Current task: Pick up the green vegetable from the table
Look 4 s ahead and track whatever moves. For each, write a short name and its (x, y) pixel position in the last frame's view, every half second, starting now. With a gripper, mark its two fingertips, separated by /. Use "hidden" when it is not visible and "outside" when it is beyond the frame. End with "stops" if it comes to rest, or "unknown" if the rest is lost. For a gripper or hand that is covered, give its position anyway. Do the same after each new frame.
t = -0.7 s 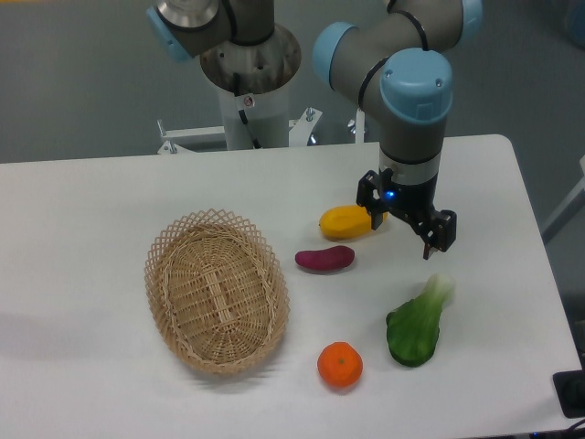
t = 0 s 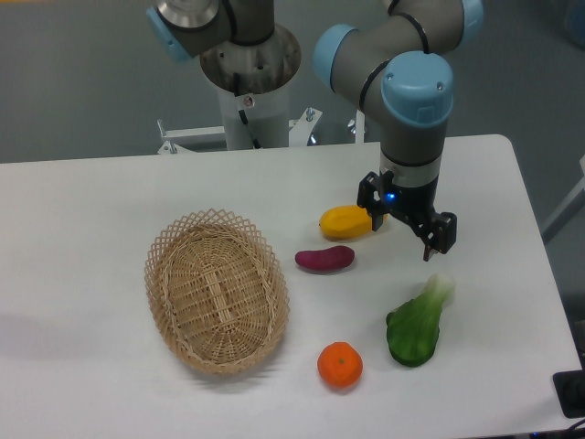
green bok choy: (418, 326) (418, 326) (418, 326) (418, 326) (418, 326) (423, 324) (433, 321) (395, 303) (356, 285)
gripper: (427, 256)/(379, 228) (437, 267)/(394, 236) (463, 292)/(420, 262) (461, 293)/(421, 265) (455, 302)/(417, 275) (445, 295)/(435, 287) (465, 287)/(454, 279) (425, 240)/(412, 231) (373, 241)/(359, 233)

